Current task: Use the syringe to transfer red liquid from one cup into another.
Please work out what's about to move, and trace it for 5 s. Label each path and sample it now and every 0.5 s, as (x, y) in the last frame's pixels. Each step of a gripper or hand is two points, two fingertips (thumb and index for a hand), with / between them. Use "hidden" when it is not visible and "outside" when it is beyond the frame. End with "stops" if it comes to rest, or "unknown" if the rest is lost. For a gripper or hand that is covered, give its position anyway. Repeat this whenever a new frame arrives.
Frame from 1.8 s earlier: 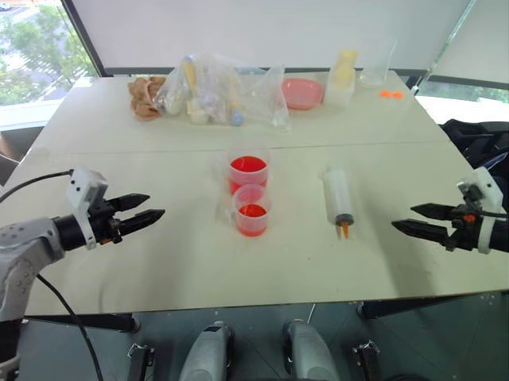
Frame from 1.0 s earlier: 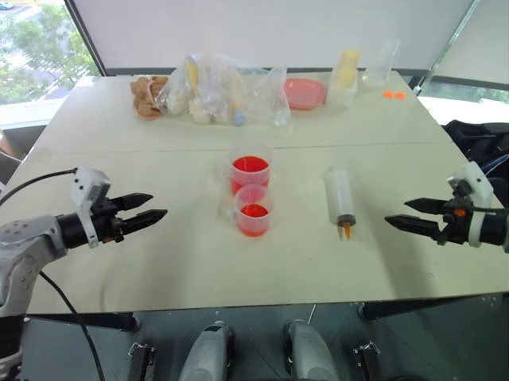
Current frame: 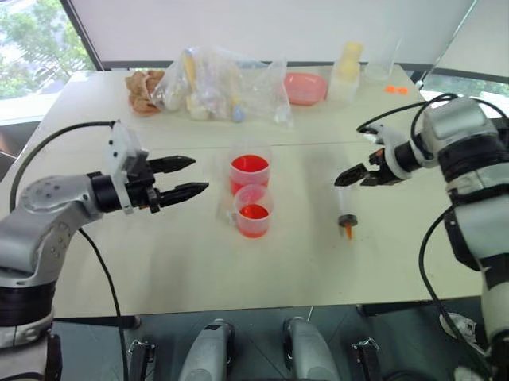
clear syringe with orange tip: (340, 198) (350, 198) (333, 148) (281, 122) (240, 106) (239, 115) (241, 118) (241, 120) (243, 120) stops
left gripper: (196, 160)/(209, 184) (192, 159)/(207, 182) (162, 143)/(178, 163) (170, 72)/(187, 98) (184, 17)/(202, 48) (210, 32)/(226, 62) (225, 39)/(238, 72) (235, 50)/(241, 72) (244, 63)/(243, 72) stops
right gripper: (334, 185)/(360, 184) (331, 190)/(344, 176) (317, 134)/(330, 132) (264, 109)/(287, 103) (222, 93)/(252, 84) (222, 103)/(250, 94) (223, 107)/(250, 98) (225, 109)/(251, 101) (227, 110)/(253, 102) (230, 110)/(256, 104) (230, 115)/(255, 109)
human hand on the left: outside outside (476, 110)/(466, 105) (475, 125)/(471, 130) (474, 137)/(476, 151) outside (506, 164)/(503, 180) (502, 169)/(491, 177) (501, 174)/(481, 174) stops

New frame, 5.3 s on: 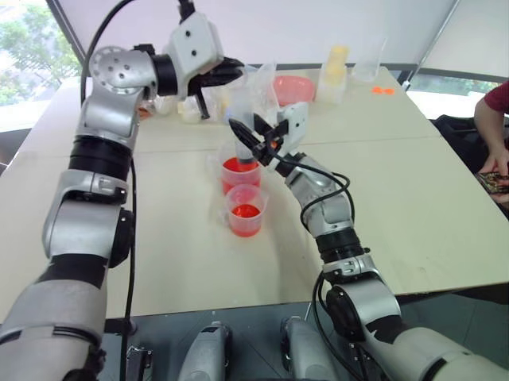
clear syringe with orange tip: (243, 124) (239, 125) (240, 117) (250, 98) (255, 99) (255, 131) (258, 137) (253, 142) (246, 149) (256, 139) (290, 101)
left gripper: (243, 64)/(243, 74) (226, 49)/(233, 77) (194, 65)/(209, 99) (169, 102)/(186, 125) (190, 82)/(208, 109) (231, 29)/(247, 66) (258, 45)/(263, 77) (258, 71)/(258, 85) (249, 86)/(249, 97) (235, 97)/(237, 110) (214, 104)/(221, 125)
right gripper: (229, 119)/(254, 113) (225, 121)/(250, 114) (225, 115)/(251, 108) (232, 96)/(264, 91) (235, 97)/(271, 93) (238, 128)/(269, 124) (242, 134)/(270, 130) (237, 135)/(266, 131) (229, 138)/(258, 132) (240, 123)/(270, 119) (279, 77)/(310, 83)
human hand on the left: (504, 175)/(483, 175) (503, 174)/(481, 173) (500, 172)/(479, 171) (499, 173)/(480, 172) (503, 174)/(483, 174) (501, 171)/(481, 173) (495, 171)/(484, 174) (492, 173)/(478, 174) (495, 173)/(477, 176) (494, 174)/(476, 175) (490, 172)/(473, 171)

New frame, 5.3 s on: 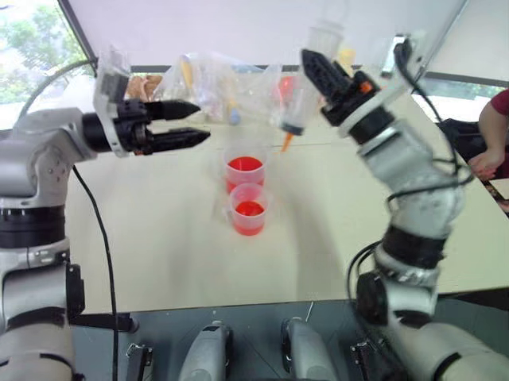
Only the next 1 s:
clear syringe with orange tip: (311, 78) (333, 144) (332, 187)
left gripper: (200, 108)/(211, 134) (203, 143)/(213, 171) (204, 172)/(216, 201)
right gripper: (302, 50)/(334, 61) (323, 126)/(340, 121) (320, 175)/(340, 167)

